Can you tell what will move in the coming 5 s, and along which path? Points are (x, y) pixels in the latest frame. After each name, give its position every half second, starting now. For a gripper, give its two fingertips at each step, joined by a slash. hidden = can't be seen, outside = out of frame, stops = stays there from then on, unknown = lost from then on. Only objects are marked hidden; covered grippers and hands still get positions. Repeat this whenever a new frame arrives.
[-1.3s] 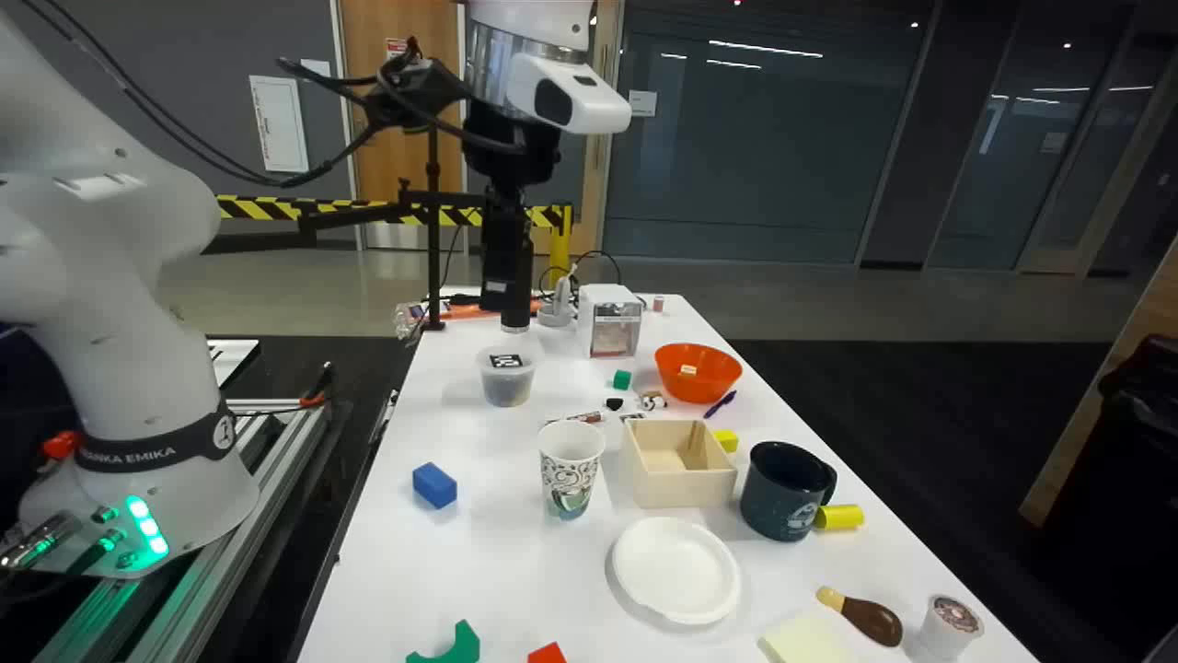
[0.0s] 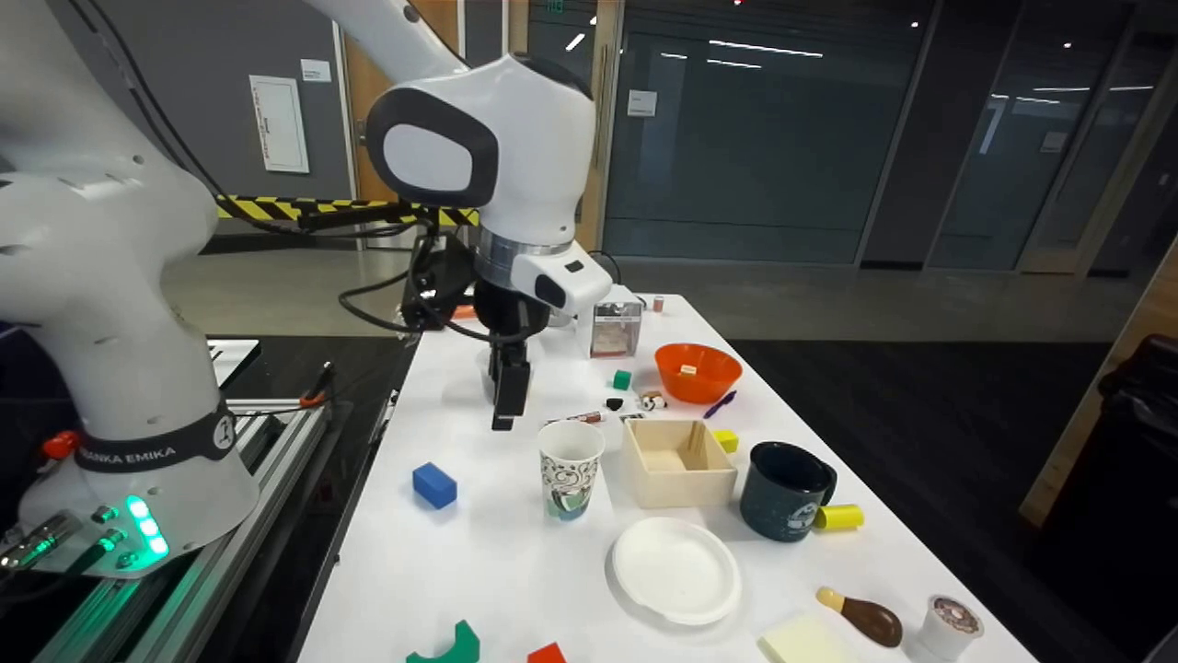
patterned paper cup: (571, 468) (571, 468) (571, 468) (571, 467) (572, 463) (576, 462) (578, 462) (578, 462) (578, 462) (587, 459) (597, 454)
gripper: (502, 429)/(498, 379) (509, 441)/(505, 390) (541, 500)/(530, 444) (549, 464)/(520, 418) (547, 459)/(512, 419) (563, 472)/(525, 434) (563, 471)/(526, 432) (566, 475)/(528, 437) (573, 486)/(535, 448) (589, 489)/(550, 453) (594, 488)/(565, 462)

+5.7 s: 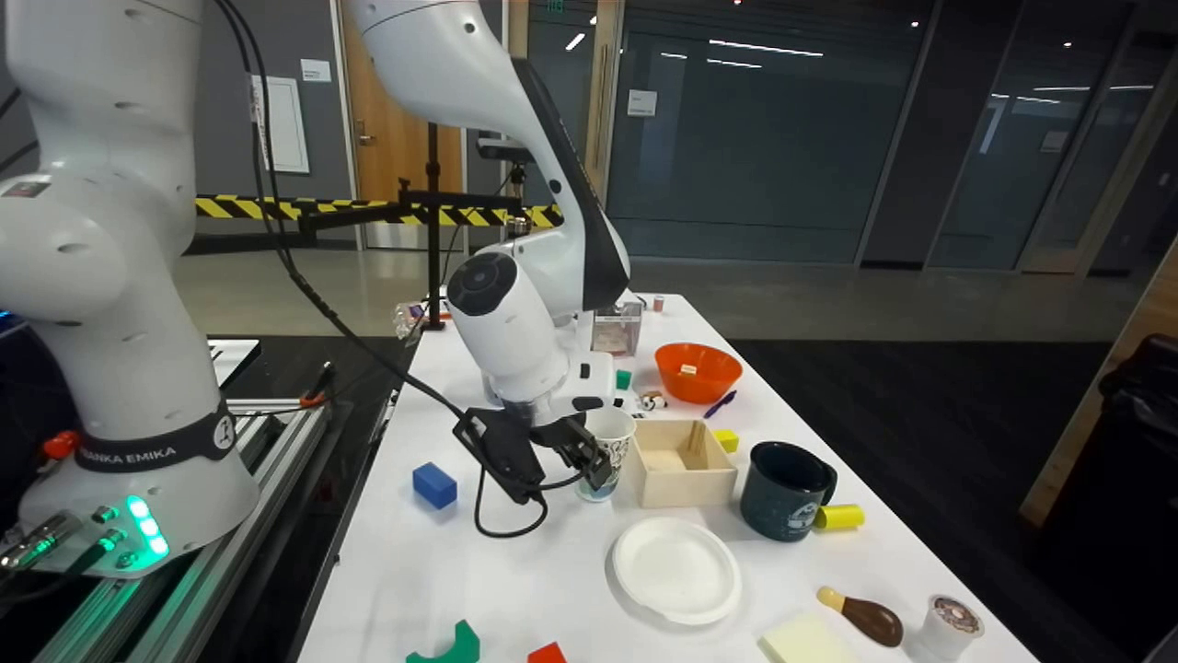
patterned paper cup: (604, 453) (602, 451) (604, 451) (606, 451) (607, 451) (604, 446) (599, 437) (586, 417) (590, 400) (595, 404) (591, 437)
gripper: (596, 485)/(573, 465) (603, 483)/(563, 448) (606, 478)/(566, 444) (616, 474)/(574, 444) (621, 468)/(582, 440) (621, 462)/(596, 444) (595, 442)/(591, 439) (579, 419)/(577, 418) (585, 402)/(583, 401) (591, 409)/(589, 408) (596, 434)/(586, 428)

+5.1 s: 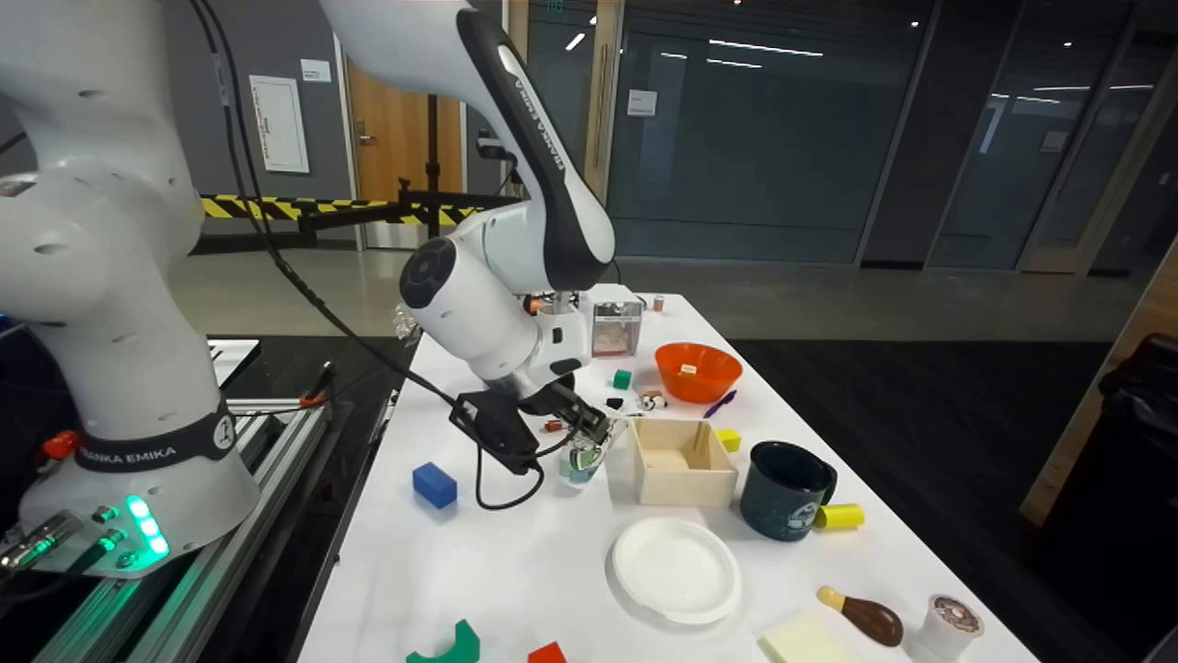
patterned paper cup: (589, 448) (580, 450) (578, 449) (573, 451) stops
gripper: (600, 440)/(583, 429) (613, 446)/(575, 422) (611, 443)/(570, 417) (598, 447)/(559, 421) (575, 432)/(539, 408) (574, 408)/(535, 393) (574, 413)/(537, 397) (571, 420)/(534, 402) (570, 416)/(533, 399) (568, 403)/(530, 389) (572, 398)/(536, 382)

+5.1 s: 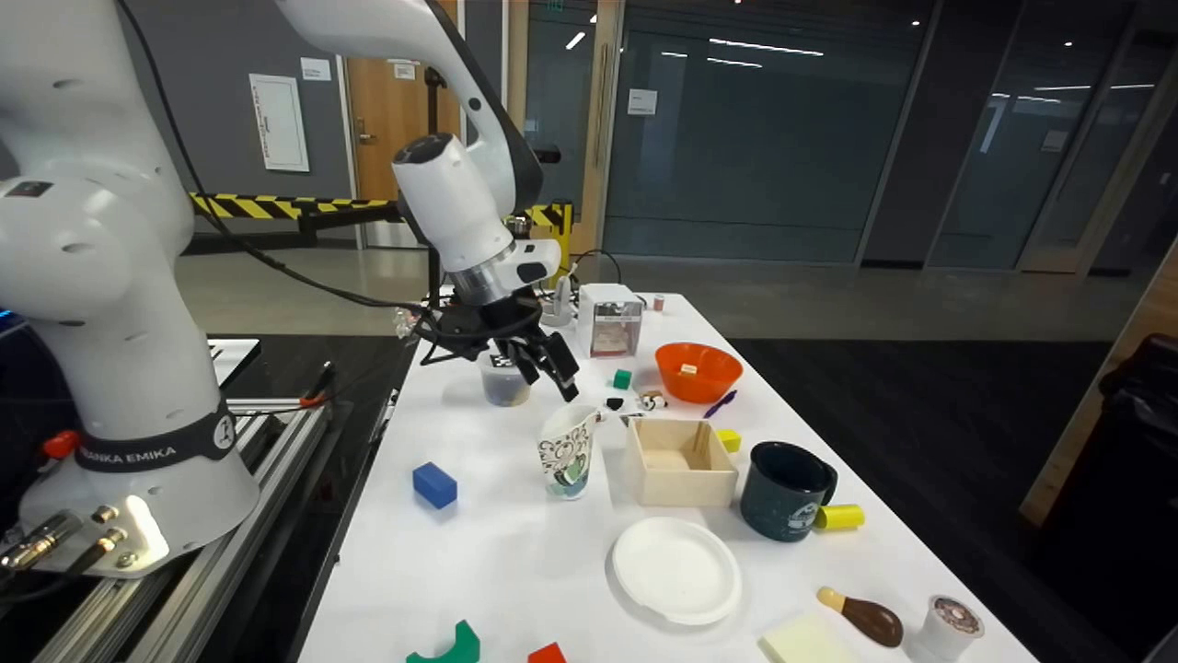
patterned paper cup: (569, 453) (569, 453) (569, 453) (569, 453) (570, 453) (572, 452) (573, 454) (583, 439) (610, 409) (647, 381) (671, 348)
gripper: (572, 398)/(536, 382) (576, 399)/(542, 382) (576, 400)/(542, 382) (573, 405)/(539, 386) (568, 416)/(536, 398) (571, 413)/(557, 406) (572, 416)/(570, 415) (576, 408)/(574, 407) (597, 368)/(595, 368) (629, 343)/(627, 344) (663, 324)/(662, 325)

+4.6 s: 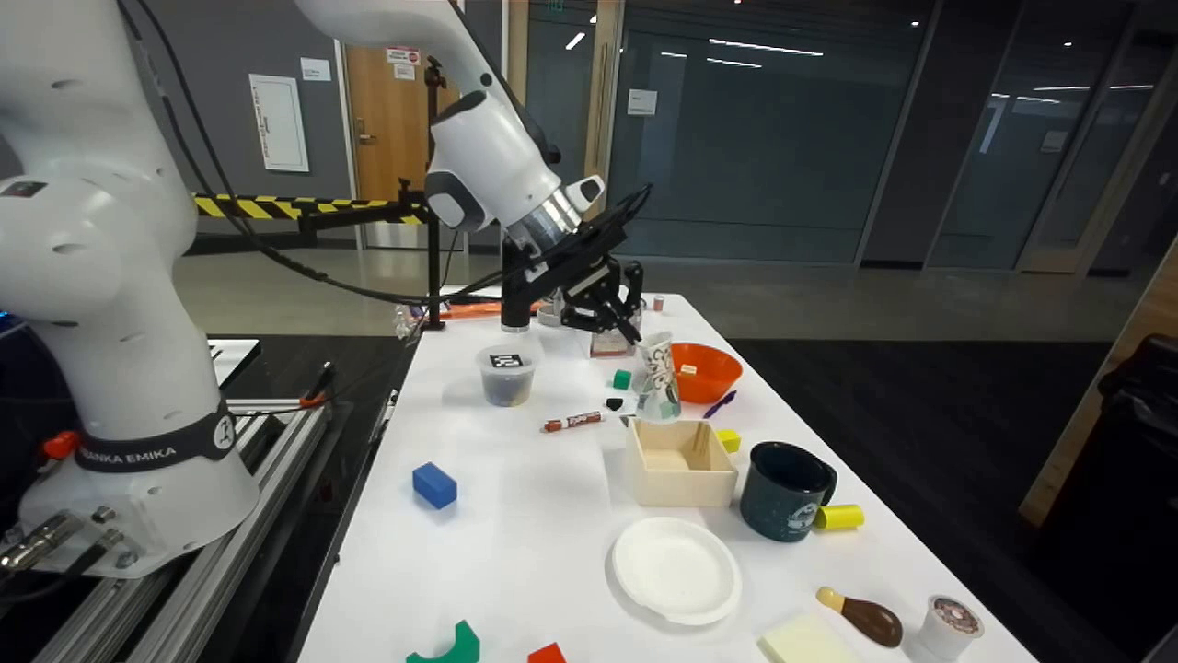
patterned paper cup: (657, 378) (675, 340) (690, 303) (682, 309) (674, 330) (668, 346) (675, 337) (685, 312) (692, 278) (681, 284) (687, 289)
gripper: (637, 339)/(635, 341) (668, 317)/(666, 319) (669, 272)/(667, 274) (671, 262)/(670, 264) (659, 305)/(658, 306) (652, 321)/(651, 323) (659, 314)/(657, 316) (677, 276)/(676, 278) (680, 248)/(678, 249) (674, 254)/(672, 255) (681, 261)/(680, 262)

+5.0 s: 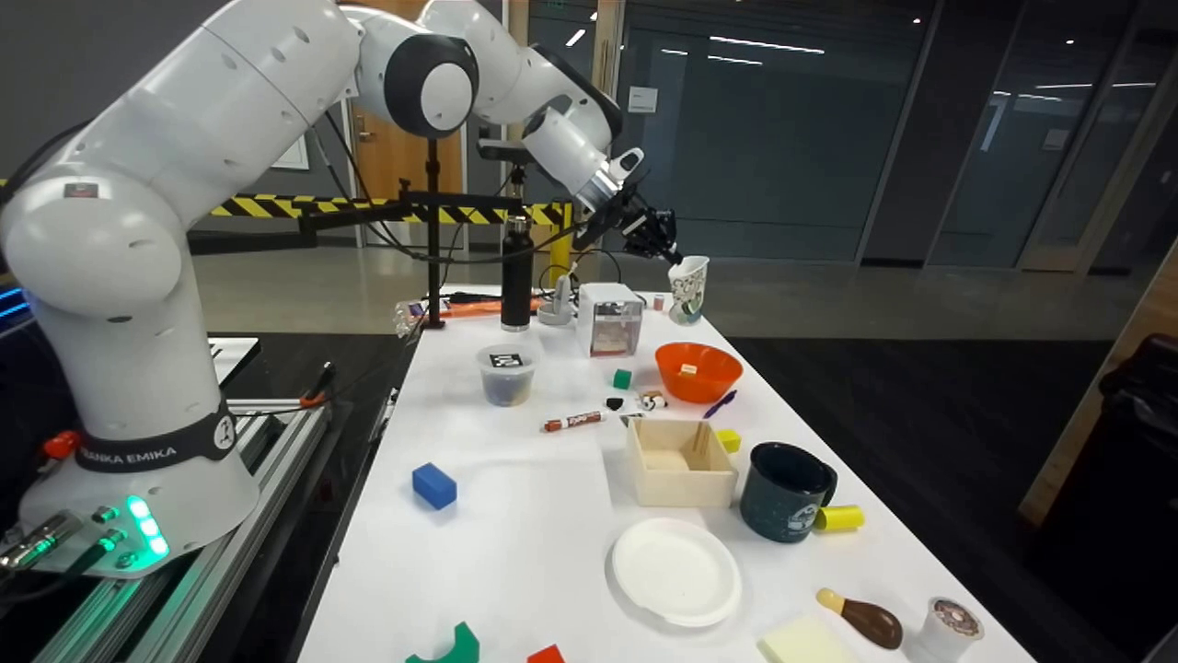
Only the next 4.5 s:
gripper: (681, 261)/(680, 262) (691, 268)/(690, 268) (695, 277)/(694, 277) (695, 284)/(694, 284) (696, 277)/(694, 276) (699, 266)/(698, 265) (703, 258)/(702, 257) (706, 268)/(705, 267) (692, 287)/(691, 285) (668, 293)/(667, 291)

